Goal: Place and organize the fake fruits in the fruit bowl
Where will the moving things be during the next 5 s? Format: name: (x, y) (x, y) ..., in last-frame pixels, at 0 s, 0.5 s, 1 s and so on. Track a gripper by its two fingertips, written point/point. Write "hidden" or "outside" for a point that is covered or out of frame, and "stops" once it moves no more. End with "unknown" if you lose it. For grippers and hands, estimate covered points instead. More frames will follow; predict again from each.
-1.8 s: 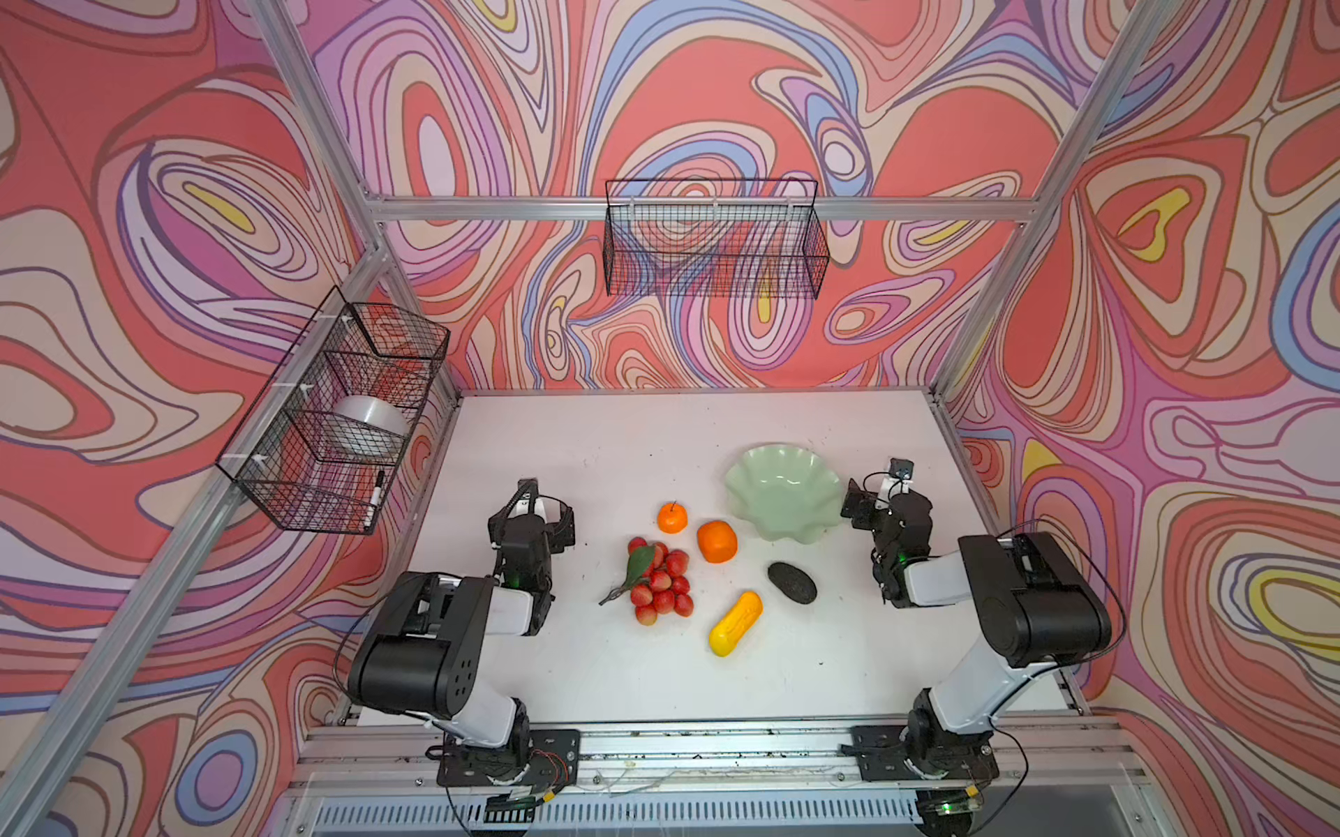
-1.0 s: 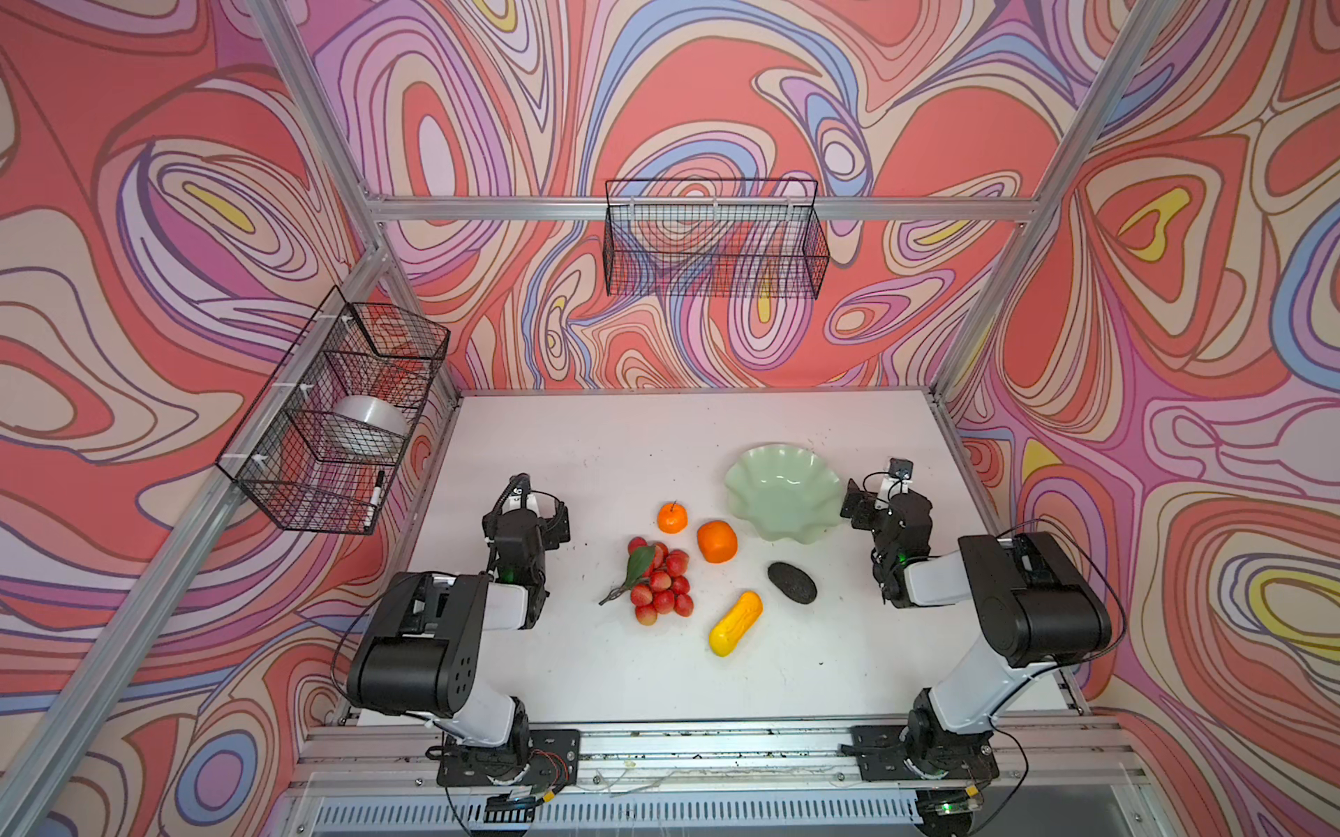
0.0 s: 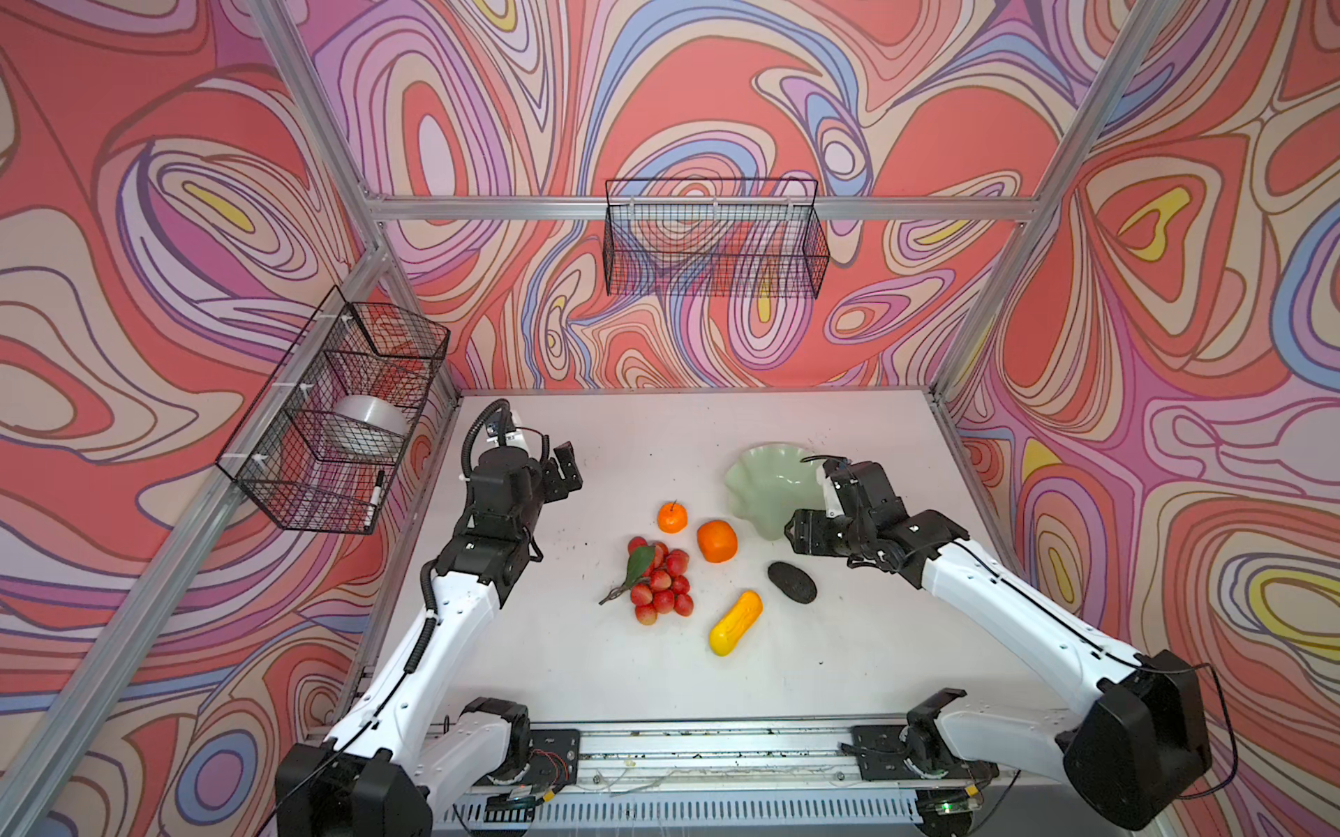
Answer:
dark avocado: (791, 582) (791, 582) (791, 582) (786, 583) (776, 582) hidden (764, 496) stops
robot's left gripper: (517, 459)/(569, 446) (519, 464)/(572, 452) (518, 464)/(572, 451) (519, 467)/(573, 454) (518, 467)/(573, 454) (520, 467)/(573, 454) (534, 470)/(584, 461) (535, 489)/(587, 486) (590, 509)/(640, 515) (705, 585)/(751, 610) (717, 616)/(752, 635)
robot's right gripper: (788, 530)/(825, 533) (776, 582)/(810, 584) (780, 582)/(802, 582) (770, 592)/(805, 585) (744, 566)/(780, 562) (769, 559)/(790, 557) (757, 486)/(778, 485) (749, 496)/(772, 494) (751, 478)/(787, 478) (813, 453)/(860, 472) (847, 473)/(891, 500)

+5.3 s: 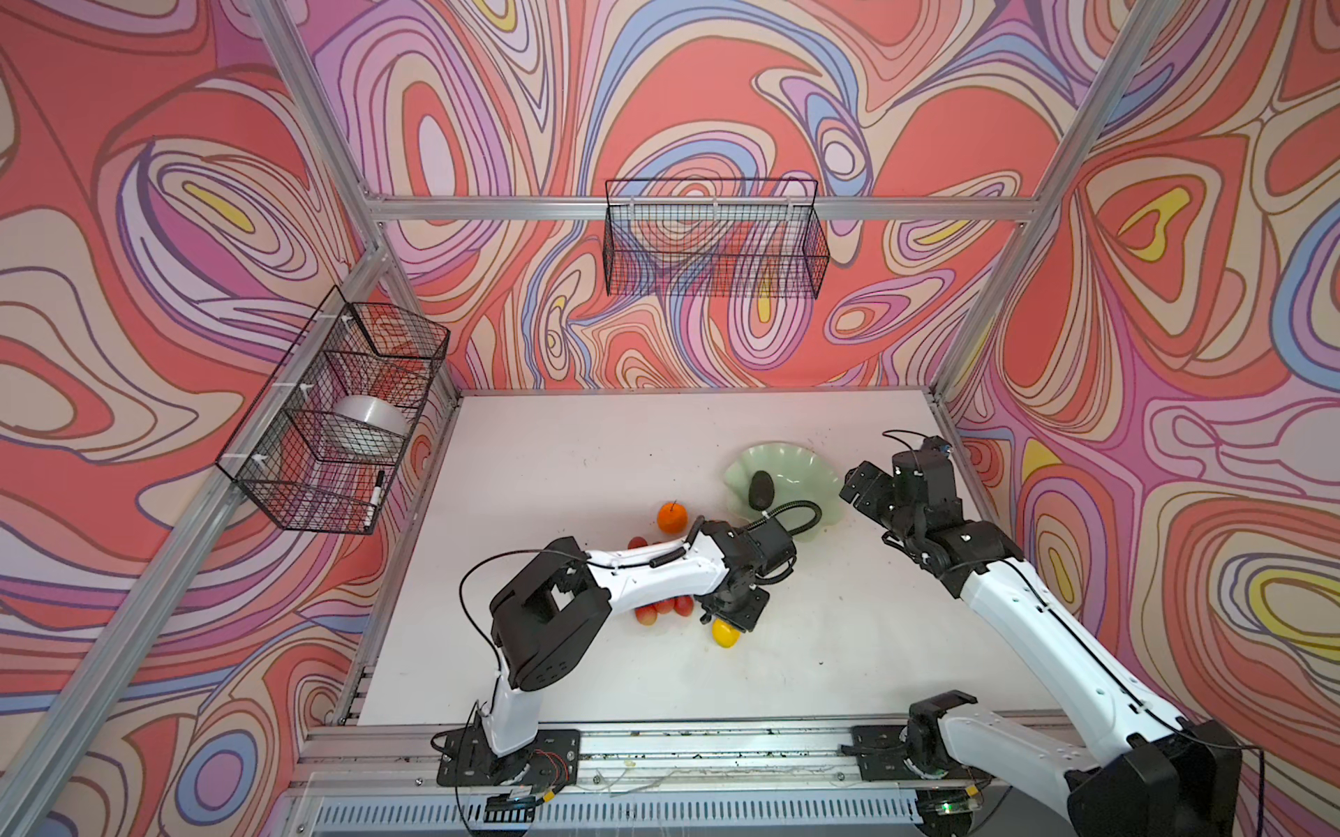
long yellow fruit: (733, 617) (775, 498) (788, 494) (790, 501) (791, 503) (791, 504) (791, 504) (791, 504) hidden (791, 505) (791, 506)
large orange: hidden (716, 540) (716, 540) (716, 540) (716, 540) (716, 540) (717, 541) (717, 539) (714, 529) hidden (783, 477)
robot's left gripper: (727, 611)/(745, 621) (767, 493)/(786, 501) (787, 492)/(803, 499) (780, 499)/(806, 509) (790, 465)/(826, 477) (673, 401)/(720, 411) (525, 490)/(579, 477) (527, 491)/(581, 477) (532, 492)/(585, 479) (569, 496)/(614, 486) (608, 503)/(647, 496)
robot's right gripper: (850, 474)/(893, 502) (872, 497)/(911, 528) (873, 506)/(911, 540) (869, 508)/(905, 543) (866, 495)/(905, 523) (788, 501)/(826, 513) (712, 537)/(753, 544) (700, 535)/(731, 542) (706, 491)/(734, 495) (761, 463)/(787, 469) (767, 463)/(793, 471)

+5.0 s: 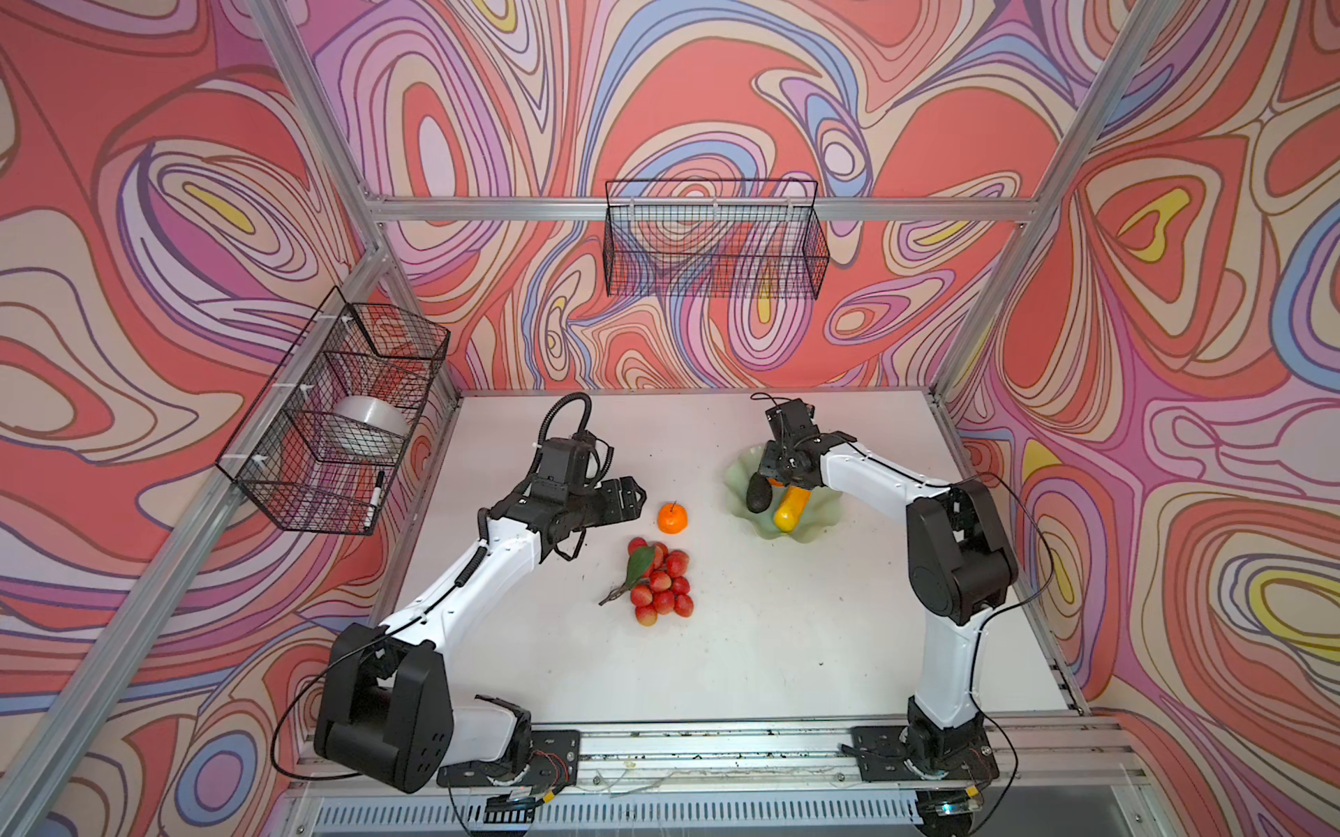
small orange: (672, 517) (672, 517) (672, 517) hidden hidden hidden hidden hidden (769, 492) stops
robot's left gripper: (605, 504)/(644, 496) (638, 502)/(678, 500) (656, 514)/(691, 517) (650, 524)/(682, 527) (656, 514)/(680, 517) (682, 484)/(702, 488) (756, 475)/(776, 481) (756, 480)/(786, 491) (750, 457)/(789, 470) (635, 458)/(683, 469) (570, 616)/(613, 615)
robot's right gripper: (768, 463)/(793, 470) (764, 443)/(802, 456) (781, 422)/(825, 440) (788, 429)/(832, 448) (791, 432)/(835, 451) (805, 435)/(849, 456) (839, 463)/(882, 491) (836, 469)/(878, 497) (837, 469)/(880, 495) (820, 464)/(863, 486) (795, 451)/(835, 471)

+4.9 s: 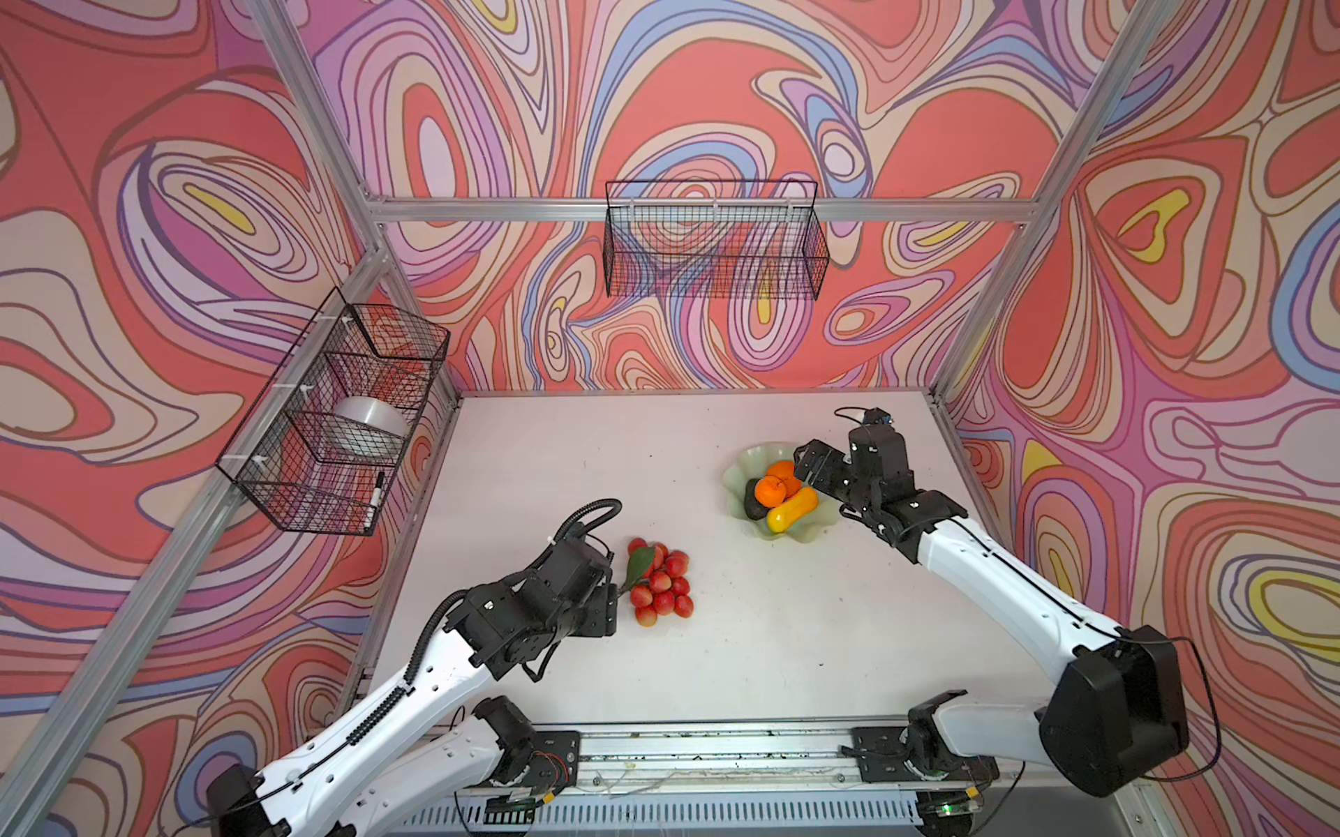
red fruit bunch with green leaf: (655, 580) (655, 580) (657, 578) (663, 568) (673, 560) (679, 554) (682, 554) (692, 553) stops
robot's left gripper: (570, 599)/(615, 600) (581, 625)/(623, 627) (591, 606)/(630, 608) (598, 588)/(639, 592) (601, 589)/(642, 572) (613, 574)/(643, 552) (623, 566)/(653, 548) (647, 555)/(652, 551) (611, 545)/(633, 529) (522, 524)/(556, 490) (513, 542)/(547, 503)
robot's right gripper: (797, 450)/(838, 471) (794, 449)/(833, 470) (796, 447)/(835, 468) (798, 448)/(837, 469) (796, 451)/(836, 469) (798, 448)/(839, 465) (790, 461)/(829, 475) (788, 462)/(827, 476) (729, 491)/(764, 482) (669, 588)/(687, 553) (654, 587)/(664, 555)

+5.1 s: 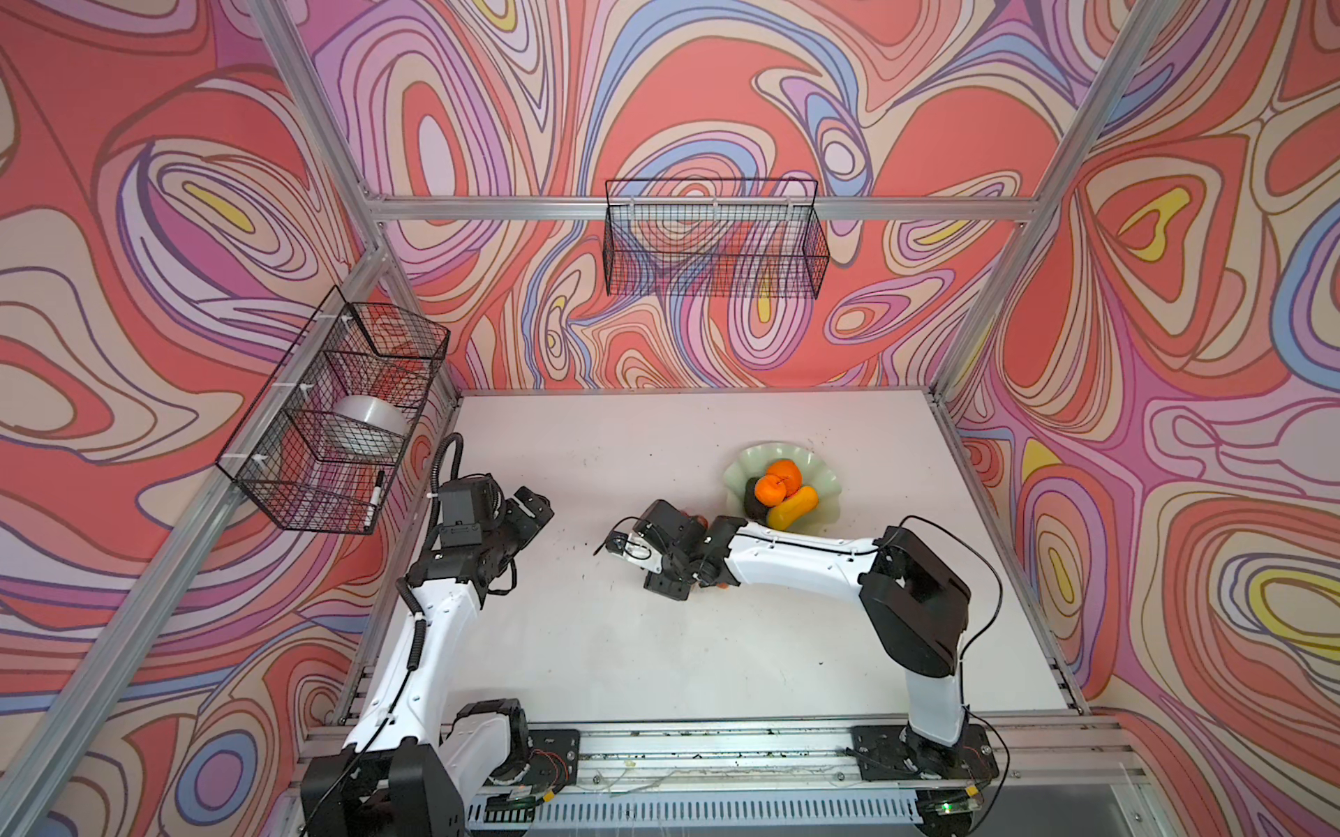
small orange: (770, 492) (770, 492) (770, 492) hidden (762, 485) (745, 481) stops
red fruit bunch with green leaf: (693, 552) (688, 554) (684, 545) (712, 505) (777, 506) (796, 511) (798, 508) (798, 508) (800, 525) stops
robot's left gripper: (512, 541)/(545, 502) (510, 548)/(542, 508) (517, 541)/(548, 503) (523, 516)/(553, 483) (522, 506)/(553, 474) (517, 492)/(549, 463) (481, 488)/(525, 463) (481, 523)/(534, 512) (484, 501)/(537, 495) (506, 526)/(557, 523) (506, 512)/(556, 507)
robot's right gripper: (653, 583)/(662, 555) (656, 556)/(656, 556) (656, 520)/(656, 520) (725, 450)/(725, 450) (790, 461)/(790, 461) (772, 465)/(799, 457) (770, 425)/(819, 419) (843, 458)/(894, 466) (858, 489)/(906, 499) (857, 478)/(905, 487) (855, 470)/(903, 479)

